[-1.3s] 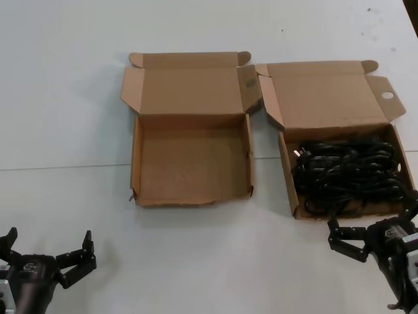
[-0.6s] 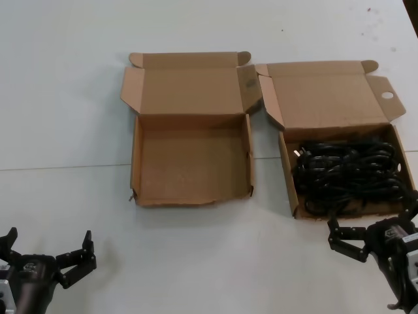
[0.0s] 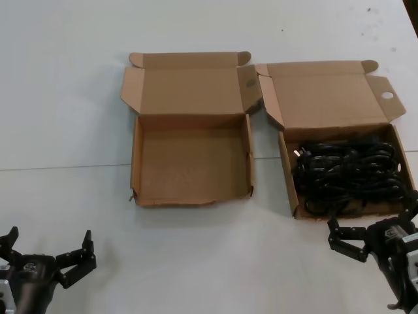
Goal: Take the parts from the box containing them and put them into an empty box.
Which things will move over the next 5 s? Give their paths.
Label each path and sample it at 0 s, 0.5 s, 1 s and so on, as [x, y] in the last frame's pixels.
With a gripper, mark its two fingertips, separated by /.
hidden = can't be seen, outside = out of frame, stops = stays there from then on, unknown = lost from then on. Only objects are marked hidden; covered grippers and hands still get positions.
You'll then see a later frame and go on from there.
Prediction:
robot's left gripper: [32, 224]/[104, 224] [37, 222]/[101, 222] [50, 217]/[92, 217] [62, 214]/[82, 214] [69, 214]/[76, 214] stops
robot's right gripper: [334, 212]/[403, 190] [334, 212]/[403, 190] [334, 212]/[403, 190] [338, 211]/[407, 190] [335, 204]/[402, 172] [319, 215]/[369, 162] [319, 231]/[336, 160] [331, 229]/[316, 165] [343, 211]/[333, 146] [336, 198]/[334, 140] [328, 180]/[330, 143]

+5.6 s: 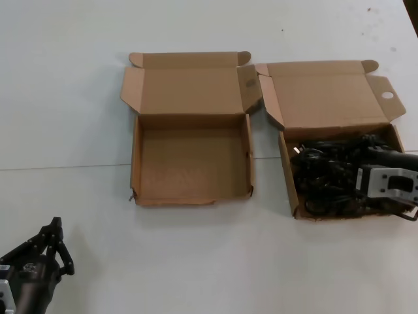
bundled black power cord: [345, 163] [347, 156] [302, 148] [256, 140] [210, 132] [194, 140] [182, 156] stops
robot's left gripper: [70, 214]/[75, 214] [70, 214]/[75, 214] [70, 214]/[75, 214] [70, 214]/[75, 214] [70, 214]/[75, 214] [70, 214]/[75, 214] [70, 214]/[75, 214] [70, 214]/[75, 214] [69, 214]/[76, 214] [64, 214]/[80, 214] [51, 217]/[91, 217]
robot's right gripper: [325, 165]/[327, 151] [328, 158]/[329, 151] [299, 120]/[300, 112] [231, 102]/[232, 93] [198, 128]/[200, 120] [191, 132]/[194, 125] [194, 128]/[199, 115] [223, 120]/[238, 80] [233, 144]/[266, 80] [245, 154]/[290, 88] [264, 163]/[319, 106]

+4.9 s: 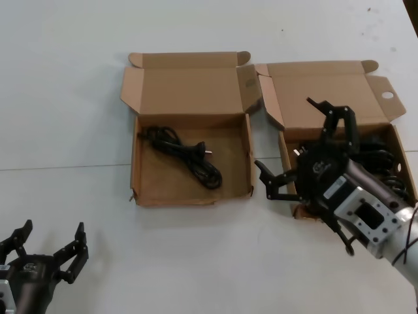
robot's left gripper: [55, 216]/[88, 216] [39, 221]/[100, 221] [33, 224]/[104, 223] stops
robot's right gripper: [260, 161]/[313, 102] [282, 173]/[342, 124] [306, 189]/[371, 152] [332, 210]/[401, 185] [339, 216]/[408, 194] stops

